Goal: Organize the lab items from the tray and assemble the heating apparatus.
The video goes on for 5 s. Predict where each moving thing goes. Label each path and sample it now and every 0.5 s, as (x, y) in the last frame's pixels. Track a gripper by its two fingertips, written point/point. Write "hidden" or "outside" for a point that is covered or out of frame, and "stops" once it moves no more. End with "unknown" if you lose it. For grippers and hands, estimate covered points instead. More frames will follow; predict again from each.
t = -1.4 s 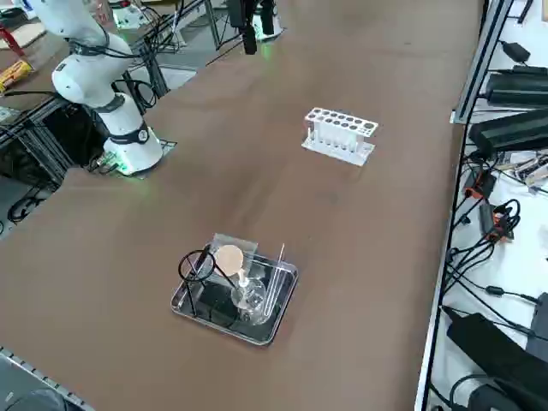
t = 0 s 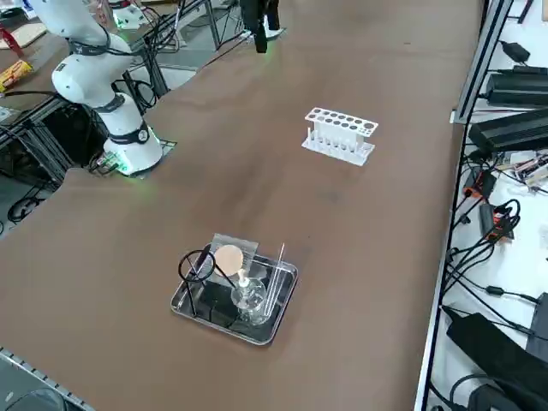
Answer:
gripper: (262, 51)/(275, 29) (285, 77)/(286, 55) (309, 125)/(295, 104) (313, 167)/(289, 148) (309, 193)/(280, 177) (302, 217)/(273, 204) (301, 229)/(275, 220) (302, 240)/(276, 231) (298, 247)/(274, 239) (295, 254)/(273, 246) (294, 255)/(274, 248)

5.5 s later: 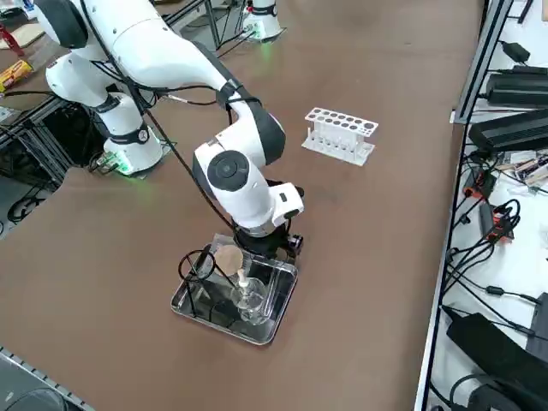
clear glass test tube: (275, 281) (275, 281) (274, 280) (272, 279) (285, 254) (297, 229) (307, 211) hidden hidden hidden hidden
glass alcohol lamp: (248, 293) (248, 293) (243, 293) (235, 293) stops
gripper: (292, 254)/(276, 249) (291, 255)/(277, 250) (290, 255)/(279, 251) (292, 254)/(284, 251) (300, 251)/(292, 249) (316, 221)/(308, 218) (336, 167)/(327, 164) (350, 127)/(342, 124) (366, 92)/(357, 89) (377, 64)/(369, 61) (383, 52)/(374, 49)

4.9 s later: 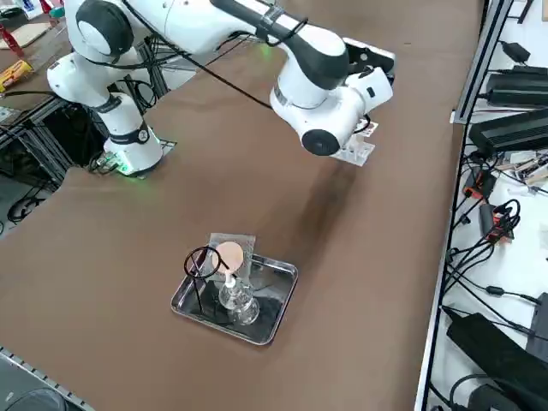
gripper: (382, 52)/(373, 49) (385, 52)/(377, 50) (388, 57)/(380, 55) (389, 61)/(381, 59) (388, 62)/(380, 61) (385, 67)/(377, 66) (383, 72)/(375, 70) (382, 73)/(374, 72) (381, 78)/(373, 77) (379, 82)/(371, 81) (377, 85)/(370, 84)

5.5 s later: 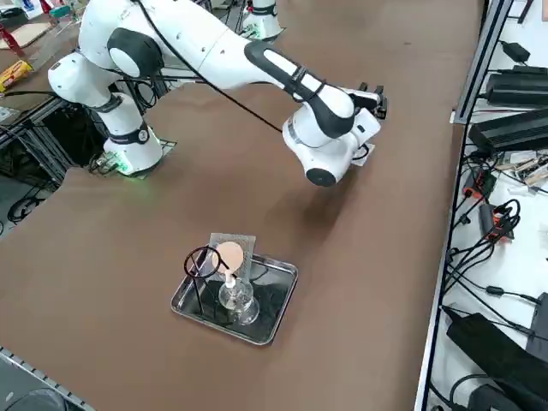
gripper: (379, 87)/(367, 85) (385, 90)/(361, 85) (389, 103)/(359, 91) (369, 127)/(343, 103) (344, 161)/(327, 128) (309, 197)/(308, 158) (260, 251)/(279, 213) (232, 277)/(261, 246) (217, 293)/(246, 263) (213, 298)/(242, 269) (214, 299)/(241, 270)

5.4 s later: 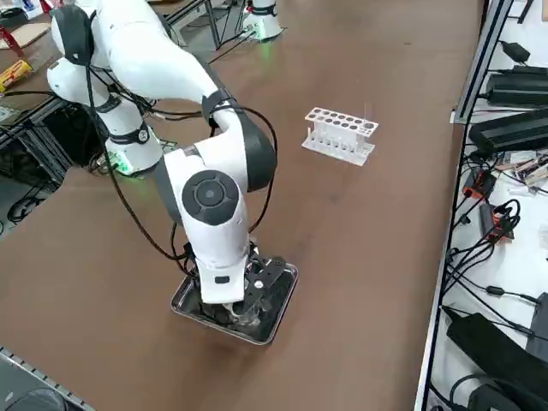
glass alcohol lamp: (235, 293) (235, 293) (235, 293) (235, 293) (235, 293) (235, 293) (236, 293) (237, 294) (240, 293) (245, 291) (255, 278)
gripper: (218, 300)/(244, 273) (220, 301)/(243, 275) (220, 300)/(242, 276) (221, 299)/(242, 276) (221, 298)/(241, 276) (221, 297)/(240, 277) (223, 296)/(239, 278) (226, 292)/(235, 282) (227, 292)/(236, 282) (231, 292)/(240, 282) (241, 290)/(250, 279)

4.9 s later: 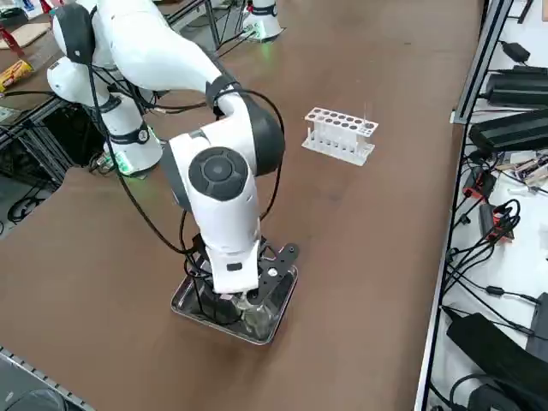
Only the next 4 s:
glass alcohol lamp: (248, 289) (273, 247) (292, 208) (304, 170) (295, 177) (289, 183) (286, 187) stops
gripper: (239, 291)/(248, 281) (261, 263)/(269, 252) (282, 193)/(290, 182) (297, 165)/(304, 157) (290, 167)/(295, 160) (280, 180)/(285, 174) (279, 182)/(288, 172) (270, 173)/(290, 152) (238, 196)/(260, 176)

